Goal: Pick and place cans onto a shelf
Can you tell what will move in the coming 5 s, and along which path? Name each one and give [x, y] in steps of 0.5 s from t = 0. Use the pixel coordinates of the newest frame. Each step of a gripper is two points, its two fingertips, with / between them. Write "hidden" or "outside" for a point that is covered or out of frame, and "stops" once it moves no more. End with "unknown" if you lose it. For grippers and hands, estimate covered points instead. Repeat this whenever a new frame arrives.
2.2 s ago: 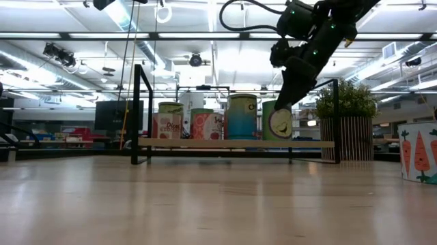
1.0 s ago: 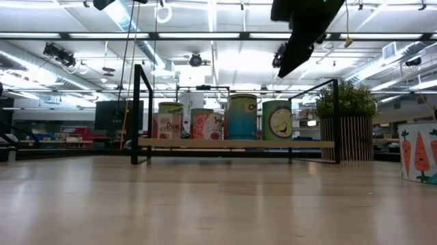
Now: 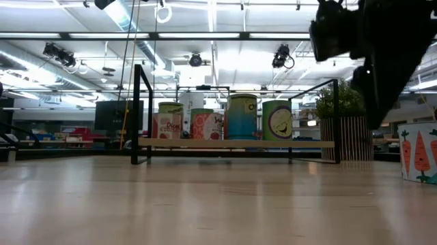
white carrot can: [429, 152] [429, 152] [429, 152] [429, 152] [423, 150] [362, 111] [287, 69] [277, 78] [278, 91] [279, 103] [286, 100]
robot's right gripper: [382, 109]/[372, 128] [405, 126]/[397, 140] outside outside outside/[436, 161] [371, 109]/[366, 126] [286, 64]/[288, 79] [274, 75]/[278, 85] [273, 86]/[278, 94] [265, 101]/[271, 107] [285, 106]/[287, 110]

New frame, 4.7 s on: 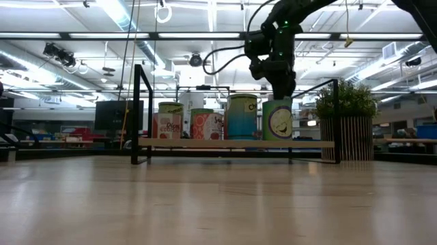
white carrot can: [279, 108] [290, 95] [301, 82] [309, 82] [310, 102] [307, 115] [299, 119] [298, 125] stops
green can with smiling face: [277, 120] [277, 120] [277, 120] [277, 120] [277, 120] [275, 120] [269, 120] stops
robot's left gripper: outside outside outside outside outside outside outside outside outside outside [184, 65]/[187, 60]
robot's right gripper: [275, 106]/[280, 110] [289, 102]/[289, 105] [302, 82]/[296, 86] [312, 73]/[302, 83] [321, 105]/[309, 110] [311, 119]/[300, 120] [302, 120]/[293, 121] [305, 124]/[296, 124] [305, 105]/[298, 107] [279, 70]/[280, 79] [266, 48]/[270, 60]

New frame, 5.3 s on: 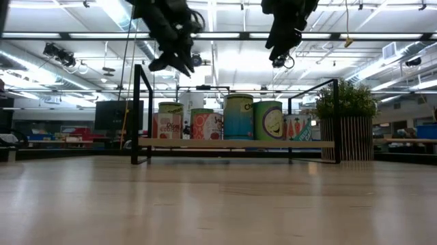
robot's left gripper: [191, 74]/[194, 71] [181, 104]/[184, 103] [175, 114]/[178, 113] [175, 112]/[177, 111] [172, 110]/[174, 109] [187, 113]/[189, 113] [198, 120]/[199, 120] [195, 120]/[196, 119] [188, 117]/[189, 117] [201, 67]/[201, 67] [204, 34]/[204, 34]
robot's right gripper: [266, 48]/[270, 59] [266, 48]/[270, 59] [266, 49]/[270, 59] [265, 48]/[270, 59] [265, 46]/[269, 58] [262, 44]/[267, 56] [262, 44]/[267, 56] [261, 43]/[267, 56] [264, 37]/[271, 51] [278, 21]/[285, 41] [301, 8]/[303, 39]

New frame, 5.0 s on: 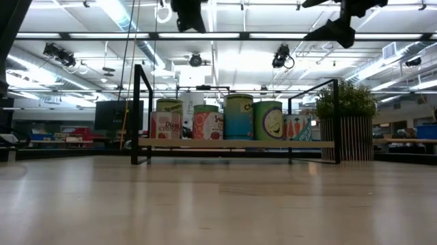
robot's left gripper: [204, 34]/[204, 34] outside outside outside outside [114, 19]/[114, 19] [113, 35]/[113, 35] [107, 65]/[107, 65] [101, 75]/[101, 75] [104, 73]/[102, 71] [104, 73]/[103, 70]
robot's right gripper: [301, 8]/[303, 39] [329, 7]/[326, 44] [341, 6]/[333, 44] [345, 23]/[337, 61] [337, 46]/[336, 82] [335, 53]/[335, 82] [333, 50]/[336, 73] [334, 63]/[331, 82] stops

